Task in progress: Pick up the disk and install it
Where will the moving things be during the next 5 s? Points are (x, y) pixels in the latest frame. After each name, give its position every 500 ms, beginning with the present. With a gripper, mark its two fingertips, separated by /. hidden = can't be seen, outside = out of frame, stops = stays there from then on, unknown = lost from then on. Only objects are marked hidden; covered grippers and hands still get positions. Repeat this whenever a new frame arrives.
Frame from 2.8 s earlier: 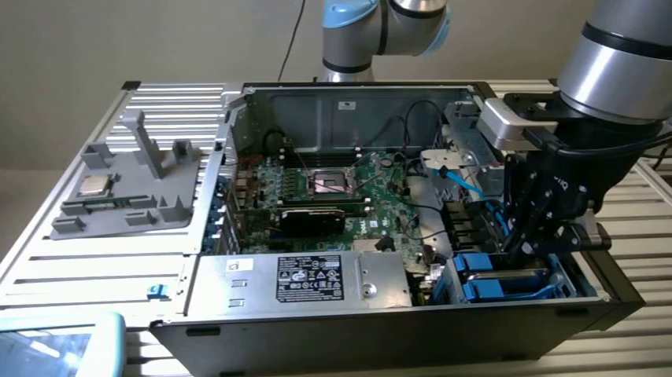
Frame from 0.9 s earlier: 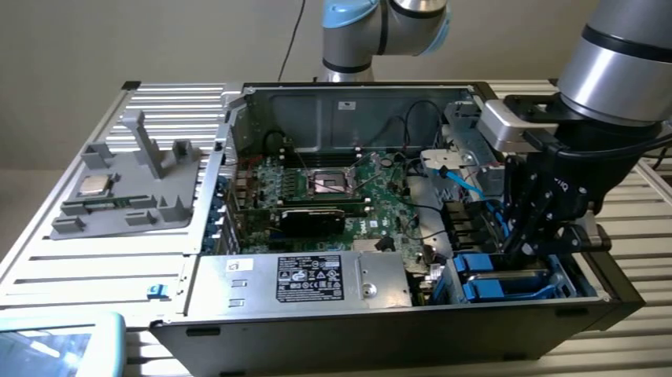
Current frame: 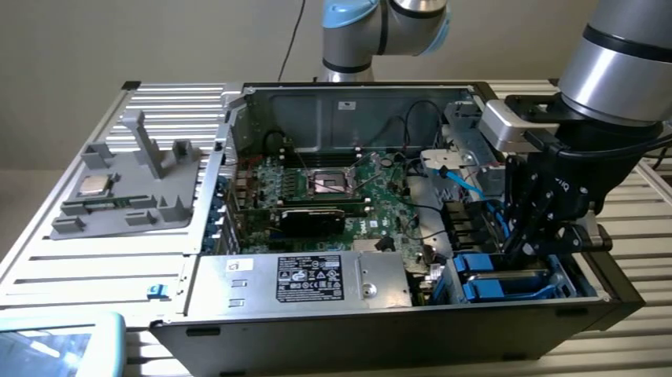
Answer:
gripper: (515, 252)/(518, 258) (514, 253)/(518, 258) (514, 254)/(517, 259) (514, 254)/(518, 259) (514, 254)/(518, 259) (514, 254)/(518, 259) (514, 251)/(521, 262) (517, 243)/(528, 260) (522, 238)/(533, 255) (528, 233)/(539, 250) (534, 226)/(547, 243)

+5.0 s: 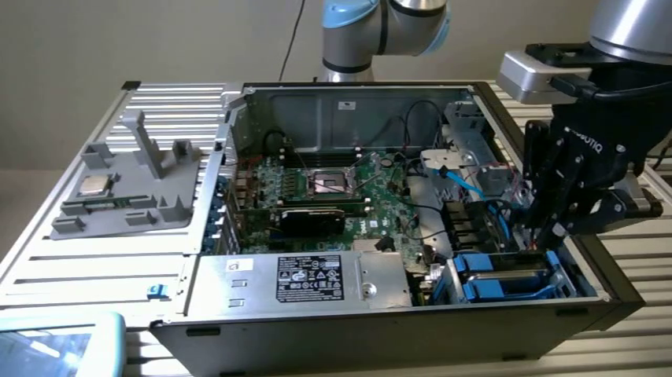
gripper: (534, 226)/(547, 243) (542, 219)/(555, 236) (549, 212)/(564, 229) (549, 208)/(563, 225) (542, 202)/(556, 218) (540, 200)/(554, 215) (540, 200)/(554, 215) (540, 200)/(554, 215) (537, 199)/(551, 214) (528, 198)/(542, 213) (522, 192)/(535, 206)

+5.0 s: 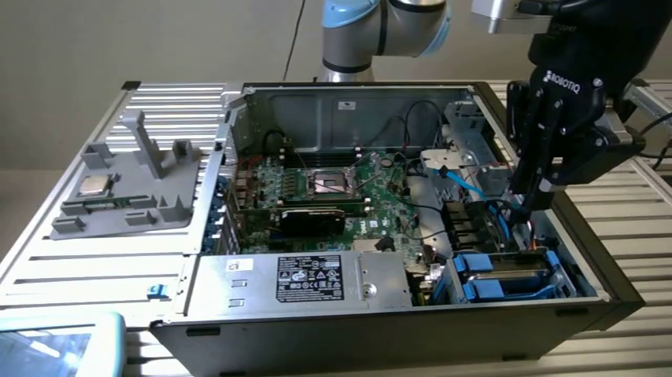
gripper: (522, 192)/(535, 206) (515, 195)/(527, 209) (510, 196)/(522, 209) (514, 195)/(527, 209) (510, 195)/(521, 208) (510, 198)/(521, 211) (509, 202)/(520, 215) (510, 203)/(521, 216) stops

